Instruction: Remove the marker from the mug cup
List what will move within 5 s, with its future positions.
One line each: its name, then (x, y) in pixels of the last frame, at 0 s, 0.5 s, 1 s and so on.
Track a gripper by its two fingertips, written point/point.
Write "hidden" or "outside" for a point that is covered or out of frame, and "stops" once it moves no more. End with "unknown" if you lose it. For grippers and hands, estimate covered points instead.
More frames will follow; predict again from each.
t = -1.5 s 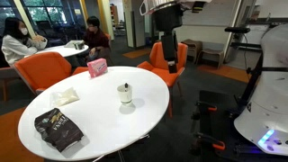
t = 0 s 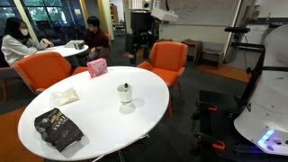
white marker with black cap: (126, 93) (126, 93) (126, 93) (126, 93) (126, 93) (126, 93) (126, 93) (126, 93) (125, 92) (124, 90) (121, 80)
gripper: (144, 59)/(133, 64) (130, 68)/(114, 71) (132, 73)/(116, 74) (130, 81)/(118, 81) (131, 83)/(120, 84) (128, 85)/(121, 85) (127, 88)/(121, 88) (128, 89)/(123, 89) (127, 90)/(124, 90) (124, 87)/(121, 88) (123, 72)/(120, 72)

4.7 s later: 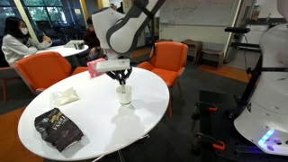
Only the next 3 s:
white marker with black cap: (123, 89) (120, 76) (118, 97) (119, 115) (116, 120) (115, 120) (119, 117)
gripper: (124, 84)/(121, 84) (121, 69)/(118, 69) (118, 90)/(114, 91) (117, 108)/(114, 110) (113, 114)/(110, 116) (113, 111)/(103, 118) (109, 105)/(94, 116)

